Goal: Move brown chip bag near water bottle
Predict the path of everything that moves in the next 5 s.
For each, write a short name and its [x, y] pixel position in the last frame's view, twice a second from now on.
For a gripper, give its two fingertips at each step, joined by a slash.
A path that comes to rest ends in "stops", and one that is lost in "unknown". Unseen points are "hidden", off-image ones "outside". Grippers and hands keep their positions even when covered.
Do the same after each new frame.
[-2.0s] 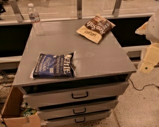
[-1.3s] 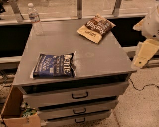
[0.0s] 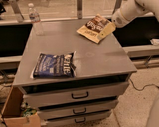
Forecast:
robot gripper: [98, 38]/[109, 17] [91, 35]/[101, 16] [89, 35]/[98, 17] [91, 36]/[99, 19] [91, 36]/[98, 19] [91, 36]/[98, 20] [91, 35]/[98, 20] [91, 35]/[98, 20] [91, 35]/[98, 20] [92, 34]/[97, 19] [93, 28]/[96, 17]

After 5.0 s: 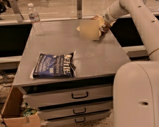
brown chip bag: [96, 27] [96, 27] [95, 27] [96, 26] [95, 26] [93, 24] [89, 24] [75, 24] [64, 24] [60, 26] [57, 28]
robot gripper: [93, 28]/[96, 17] [93, 31]/[98, 17] [92, 33]/[99, 17] [94, 31]/[98, 20] [95, 27]/[97, 22] [95, 22]/[96, 19] [90, 21]/[92, 18] [77, 20]/[78, 17] [68, 20]/[69, 17] [63, 22]/[64, 19] [60, 23]/[61, 21]

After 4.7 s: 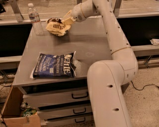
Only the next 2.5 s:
brown chip bag: [58, 27] [57, 28] [56, 30] [55, 30] stops
robot gripper: [61, 22]/[62, 20] [60, 24]/[61, 21] [59, 27]/[60, 20] [58, 30]/[59, 18] [57, 34]/[59, 16] [70, 30]/[74, 9]

